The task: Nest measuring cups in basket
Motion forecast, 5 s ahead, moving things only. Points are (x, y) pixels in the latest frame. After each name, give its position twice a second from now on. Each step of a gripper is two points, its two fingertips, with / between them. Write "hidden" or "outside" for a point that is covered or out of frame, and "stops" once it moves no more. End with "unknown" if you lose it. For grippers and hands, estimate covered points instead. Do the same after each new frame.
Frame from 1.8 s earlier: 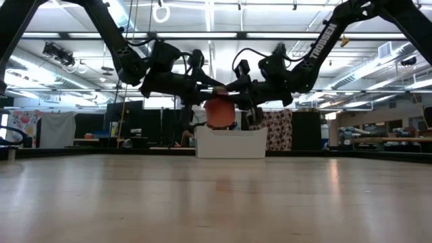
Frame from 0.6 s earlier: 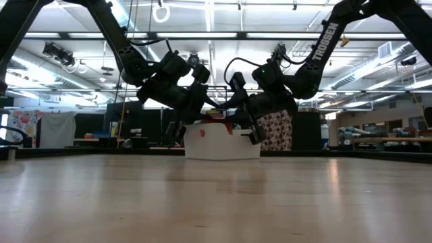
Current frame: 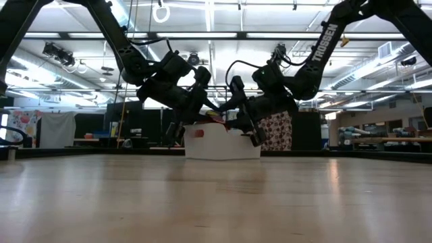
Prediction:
robot's left gripper: (218, 125)/(221, 118) (220, 129)/(223, 123) (220, 129)/(223, 122) (220, 126)/(223, 120) (218, 126)/(220, 120) (217, 128)/(221, 119) (222, 116)/(225, 106) (222, 115)/(225, 105) (216, 54)/(213, 45) outside outside
robot's right gripper: (210, 109)/(214, 121) (214, 108)/(218, 119) (216, 107)/(220, 118) (220, 107)/(223, 118) (227, 82)/(226, 92) (227, 82)/(226, 92) (227, 84)/(227, 94) (225, 86)/(226, 97) (235, 61)/(231, 71) outside/(257, 9) outside

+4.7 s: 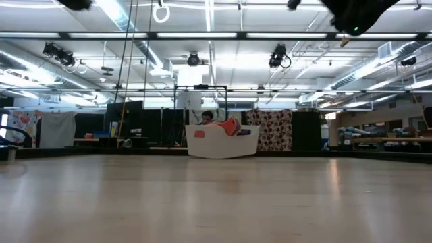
robot's left gripper: outside outside outside outside outside outside (114, 23)/(106, 15) (117, 36)/(111, 28) (112, 34)/(104, 27) stops
robot's right gripper: outside outside outside outside outside outside (336, 18)/(330, 30) (335, 43)/(329, 54) (351, 9)/(343, 20) (350, 13)/(341, 26) (351, 14)/(341, 27)

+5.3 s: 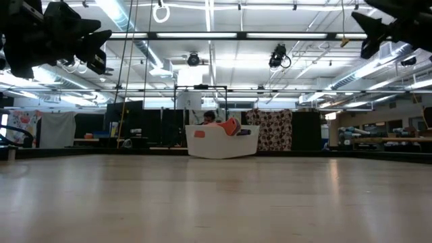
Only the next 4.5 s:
robot's left gripper: (112, 35)/(104, 26) (112, 34)/(104, 26) outside stops
robot's right gripper: (359, 5)/(348, 19) outside stops

